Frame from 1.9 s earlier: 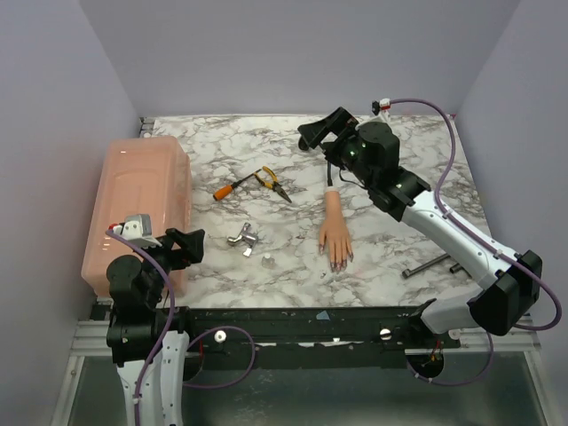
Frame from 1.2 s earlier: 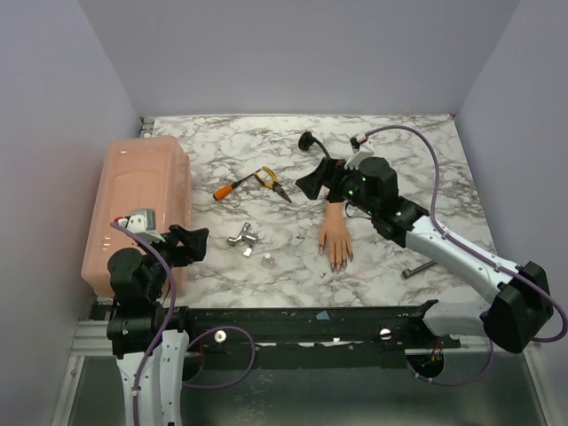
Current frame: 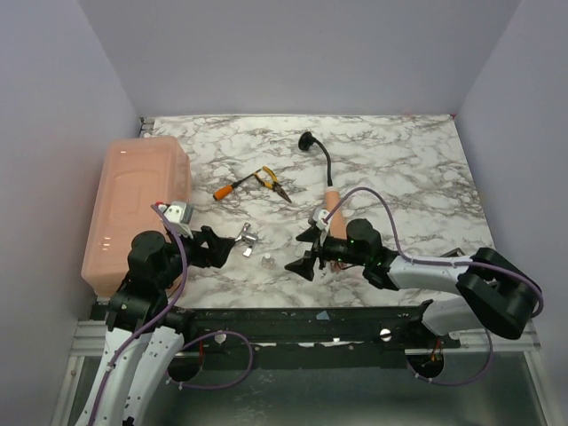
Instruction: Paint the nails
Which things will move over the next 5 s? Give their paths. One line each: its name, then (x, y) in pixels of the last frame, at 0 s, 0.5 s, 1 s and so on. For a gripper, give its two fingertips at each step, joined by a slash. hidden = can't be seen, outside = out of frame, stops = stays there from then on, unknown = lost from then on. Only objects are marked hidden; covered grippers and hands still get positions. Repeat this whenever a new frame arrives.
small nail polish bottle: (267, 261) (267, 261) (267, 261) (267, 261) (267, 261) (267, 261) (267, 261) (269, 258) (282, 261) (289, 265) (286, 269)
robot's left gripper: (210, 234)/(234, 239) (208, 234)/(233, 240) (208, 234)/(233, 241) (208, 234)/(232, 241) (207, 234)/(232, 241) (207, 234)/(232, 241) (207, 234)/(231, 241) (208, 234)/(232, 242) (234, 240)/(250, 259) (266, 259)/(264, 286) (271, 256)/(270, 278)
robot's right gripper: (285, 265)/(296, 238) (278, 271)/(286, 244) (270, 269)/(276, 248) (269, 271)/(273, 255) (265, 265)/(269, 253) (265, 270)/(268, 258) (266, 266)/(268, 260) (267, 263)/(268, 257) (281, 268)/(281, 261) (293, 275)/(293, 268) (290, 277)/(289, 270)

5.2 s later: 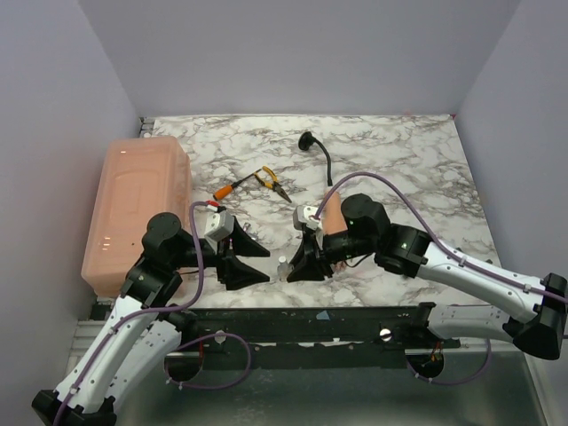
small nail polish bottle: (283, 269) (273, 269) (270, 267) (267, 267) (264, 267) (262, 267) (262, 266) (270, 269) (294, 269) (310, 262) (293, 265)
robot's left gripper: (270, 254)/(270, 276) (270, 255)/(271, 274) (272, 266)/(273, 273) (268, 268)/(268, 275) (266, 266)/(266, 273) (264, 265)/(265, 273) (264, 265)/(265, 272) (262, 254)/(266, 278) (261, 249)/(267, 276) (269, 248)/(273, 271) (273, 240)/(275, 264)
robot's right gripper: (287, 277)/(286, 271) (275, 277)/(275, 270) (274, 275)/(273, 268) (276, 280)/(276, 261) (270, 277)/(268, 266) (267, 277)/(266, 268) (265, 274)/(264, 267) (274, 276)/(273, 269) (297, 276)/(297, 269) (308, 266)/(310, 260) (300, 275)/(301, 268)

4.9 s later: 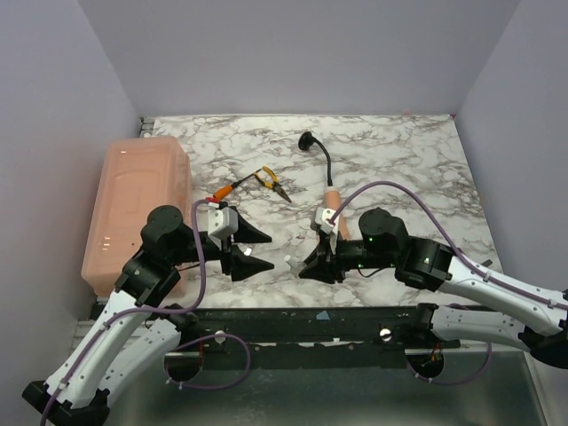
small nail polish bottle: (294, 264) (287, 272) (280, 269) (275, 268) (275, 266) (276, 249) (273, 239) (272, 245) (280, 270) (280, 279) (274, 277)
robot's left gripper: (272, 240)/(275, 263) (275, 248)/(275, 270) (274, 255)/(274, 274) (275, 257)/(275, 272) (275, 262)/(275, 266) (276, 244)/(278, 247) (264, 231)/(267, 231) (251, 225)/(266, 231) (255, 245)/(261, 269) (267, 260)/(266, 286) (270, 264)/(269, 283)
robot's right gripper: (300, 273)/(301, 266) (292, 278)/(292, 271) (284, 274)/(284, 267) (280, 274)/(280, 267) (280, 273)/(279, 266) (281, 258)/(283, 251) (273, 241)/(275, 235) (276, 249)/(278, 243) (286, 275)/(286, 268) (287, 283)/(287, 276) (281, 282)/(281, 276)

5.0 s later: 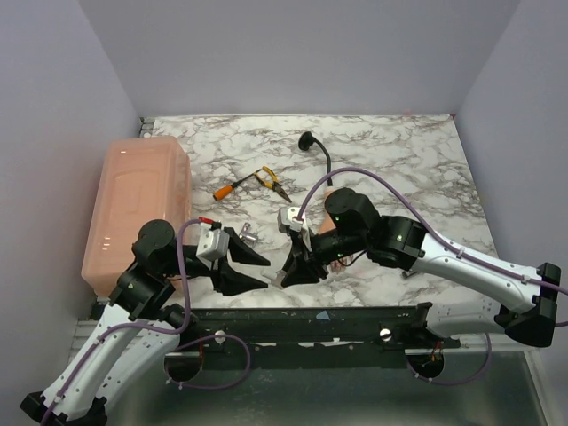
small nail polish bottle: (274, 277) (273, 275) (274, 261) (271, 242) (273, 241) (275, 252) (278, 274) (277, 272) (276, 268) (275, 264) (273, 257)
robot's left gripper: (270, 264)/(269, 283) (272, 268)/(272, 276) (272, 257)/(273, 261) (266, 233)/(269, 233) (257, 227)/(272, 231) (249, 232)/(260, 257) (264, 248)/(266, 280) (271, 246)/(272, 273) (274, 252)/(274, 274) (274, 258)/(275, 268) (274, 253)/(275, 258)
robot's right gripper: (281, 282)/(281, 276) (280, 281)/(279, 275) (279, 269)/(279, 262) (274, 245)/(276, 238) (274, 242)/(277, 236) (280, 260)/(281, 253) (285, 279)/(285, 272) (282, 277)/(282, 269) (280, 275)/(279, 268) (277, 270)/(276, 263) (276, 262)/(277, 255)

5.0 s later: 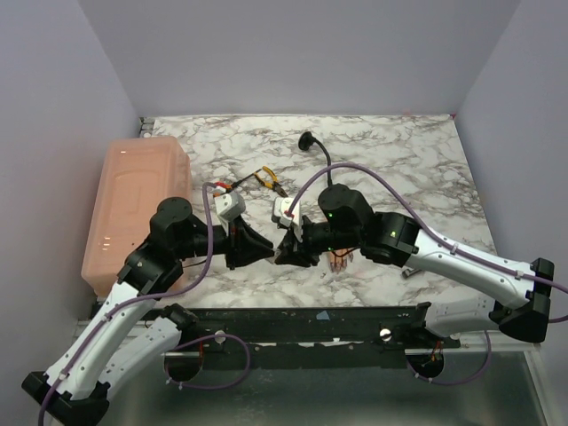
small nail polish bottle: (272, 256) (270, 232) (270, 233) (272, 244) (274, 263) (275, 261) (275, 247) (271, 238) (272, 243) (273, 259) (273, 273)
robot's left gripper: (274, 247)/(275, 251) (267, 223)/(270, 224) (259, 219)/(274, 228) (261, 232)/(269, 254) (268, 248)/(270, 268) (275, 259)/(275, 262) (271, 240)/(274, 242) (265, 231)/(268, 231) (252, 223)/(270, 235) (252, 239)/(261, 268) (262, 251)/(265, 279)
robot's right gripper: (276, 257)/(276, 250) (271, 235)/(273, 228) (271, 233)/(273, 227) (276, 254)/(277, 247) (280, 267)/(280, 260) (280, 269)/(280, 262) (278, 251)/(279, 244) (273, 240)/(275, 233) (276, 247)/(278, 240) (280, 271)/(280, 264) (281, 281)/(279, 274)

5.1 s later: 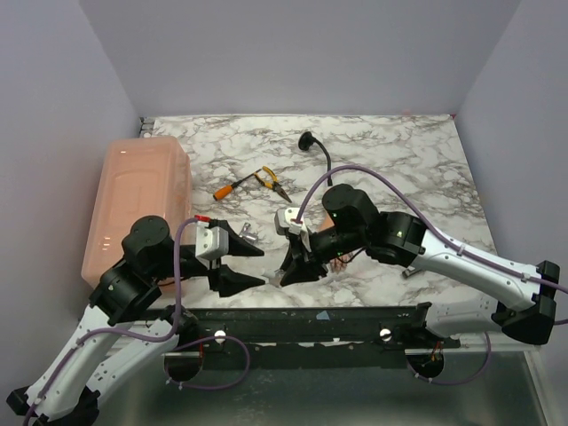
small nail polish bottle: (273, 277) (274, 270) (274, 263) (274, 245) (274, 236) (275, 239) (275, 258) (274, 270) (273, 274) stops
robot's left gripper: (265, 255)/(266, 280) (269, 266)/(269, 277) (271, 257)/(272, 260) (270, 233)/(272, 233) (264, 228)/(270, 229) (250, 225)/(268, 233) (245, 247)/(255, 275) (260, 253)/(264, 279) (263, 259)/(265, 280) (265, 263)/(266, 277) (267, 270)/(267, 274)
robot's right gripper: (280, 282)/(279, 275) (278, 279)/(277, 272) (279, 267)/(279, 260) (279, 242)/(282, 236) (276, 238)/(279, 232) (278, 243)/(280, 237) (278, 268)/(279, 261) (280, 276)/(280, 269) (279, 279)/(278, 272) stops

